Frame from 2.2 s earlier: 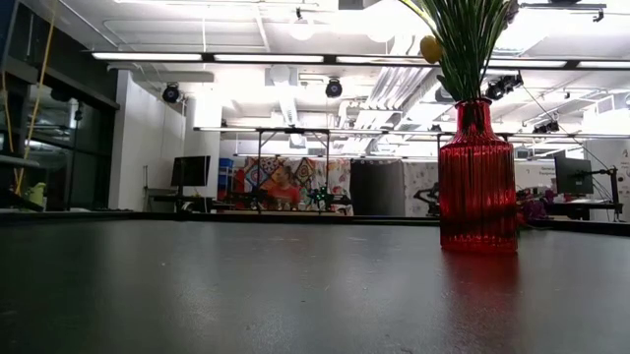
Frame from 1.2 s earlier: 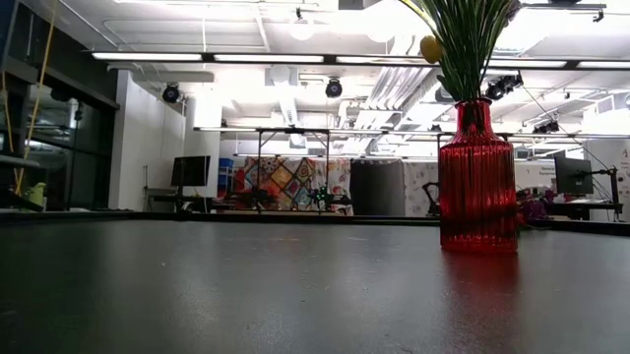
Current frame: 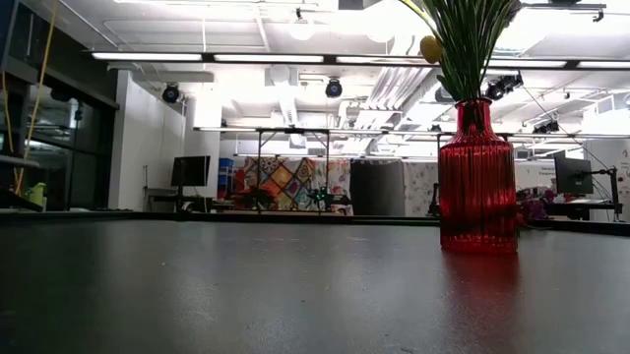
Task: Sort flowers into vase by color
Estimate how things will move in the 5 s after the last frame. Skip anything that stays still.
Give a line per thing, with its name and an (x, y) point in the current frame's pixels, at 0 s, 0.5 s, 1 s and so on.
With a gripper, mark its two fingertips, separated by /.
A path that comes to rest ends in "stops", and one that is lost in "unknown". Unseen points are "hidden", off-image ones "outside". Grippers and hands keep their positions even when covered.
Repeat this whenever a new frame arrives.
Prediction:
left gripper: outside outside outside outside outside outside outside outside (342, 9)/(345, 0) (335, 0)/(339, 0) (326, 2)/(330, 0)
right gripper: outside outside outside outside outside outside outside (459, 54)/(448, 25) (461, 88)/(446, 60) (476, 128)/(449, 108) (493, 184)/(454, 175)

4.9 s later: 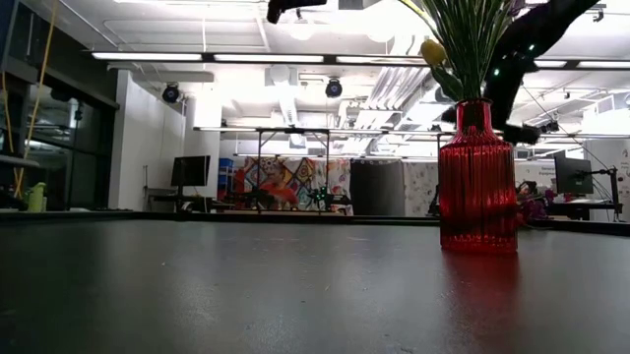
pinkish-red tulip: (463, 222) (463, 222) (463, 222) (448, 223) (434, 223) (431, 223) (429, 223) (384, 221) stops
purple flower bunch: (512, 211) (512, 211) (509, 211) (490, 212) (470, 213) (467, 213) (465, 213) (411, 214) (402, 214) stops
left gripper: (327, 2)/(331, 0) (325, 4)/(329, 0) (325, 5)/(329, 0) (324, 6)/(328, 0) (323, 7)/(328, 0) (323, 7)/(328, 0) (323, 7)/(328, 0) (323, 7)/(328, 0) (323, 9)/(328, 0) (328, 62)/(338, 47) (337, 128)/(348, 116)
right gripper: (491, 177)/(453, 167) (499, 210)/(460, 208) (494, 226)/(468, 225) (487, 219)/(469, 219) (479, 213)/(470, 213) (489, 218)/(473, 218) (488, 226)/(472, 226) (463, 221)/(451, 221) (471, 192)/(453, 191) (477, 155)/(457, 140) (479, 124)/(459, 100)

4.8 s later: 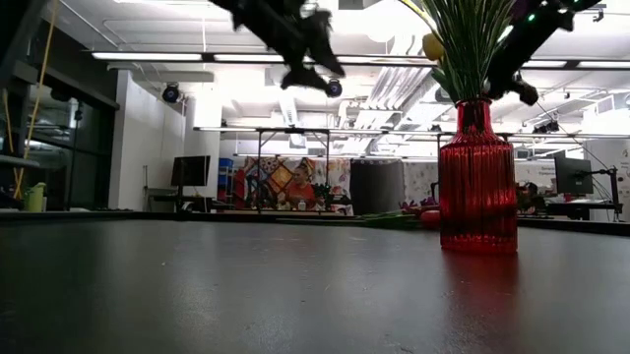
pinkish-red tulip: (379, 221) (379, 221) (379, 221) (379, 221) (378, 221) (370, 213) (363, 164) (369, 88) hidden hidden hidden
purple flower bunch: (402, 214) (402, 214) (402, 214) (402, 214) (401, 214) (394, 213) (385, 212) stops
left gripper: (331, 93)/(345, 76) (345, 180)/(352, 176) (323, 197)/(329, 194) (300, 214)/(306, 212) (284, 224)/(289, 223) (277, 208)/(281, 206) (271, 152)/(276, 150) (269, 89)/(274, 88) outside outside outside
right gripper: (480, 133)/(459, 110) (476, 110)/(459, 84) (474, 106)/(457, 79) (472, 103)/(456, 74) (471, 100)/(455, 71) (471, 100)/(455, 71) (466, 85)/(452, 56) (458, 54)/(448, 28) outside outside outside

